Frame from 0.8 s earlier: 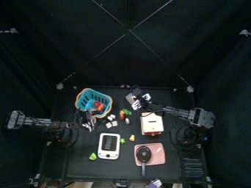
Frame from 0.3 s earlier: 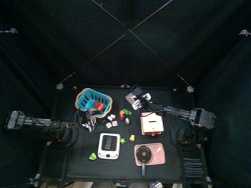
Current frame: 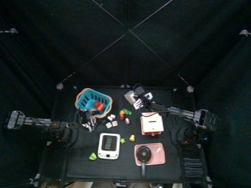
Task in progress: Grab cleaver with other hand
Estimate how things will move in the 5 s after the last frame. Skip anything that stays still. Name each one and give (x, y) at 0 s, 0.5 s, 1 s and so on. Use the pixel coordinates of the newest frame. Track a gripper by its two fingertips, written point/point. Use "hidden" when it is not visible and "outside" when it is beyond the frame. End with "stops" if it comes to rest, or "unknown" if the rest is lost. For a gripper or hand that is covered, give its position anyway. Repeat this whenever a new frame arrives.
toy cleaver: (133, 98) (132, 102) (130, 109) (128, 115) (128, 116) (128, 117) (127, 117) stops
left gripper: (100, 113)/(106, 120) (100, 113)/(106, 120) (100, 113)/(106, 121) (100, 113)/(106, 121) (101, 123)/(102, 131) (106, 133)/(104, 142) (109, 138)/(106, 148) (109, 138)/(107, 148) (108, 139)/(105, 148) (110, 124)/(108, 136) (109, 122)/(108, 132)
right gripper: (134, 100)/(135, 98) (134, 104)/(135, 102) (134, 110)/(135, 109) (134, 117)/(134, 115) (134, 117)/(134, 115) (134, 118)/(134, 116) (133, 118)/(134, 116) stops

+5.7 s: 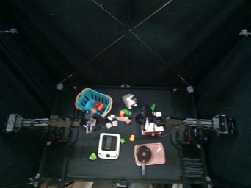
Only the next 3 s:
toy cleaver: (125, 119) (124, 120) (121, 127) (118, 127) (117, 128) (116, 129) (113, 129)
left gripper: (108, 118)/(107, 127) (108, 118)/(107, 127) (110, 122)/(108, 132) (111, 123)/(109, 132) (110, 126)/(110, 130) (109, 128)/(109, 130) (106, 128)/(106, 130)
right gripper: (131, 120)/(131, 119) (131, 121)/(131, 119) (127, 127)/(127, 125) (124, 127)/(124, 126) (124, 128)/(124, 126) (123, 129)/(123, 127) (119, 130)/(119, 128)

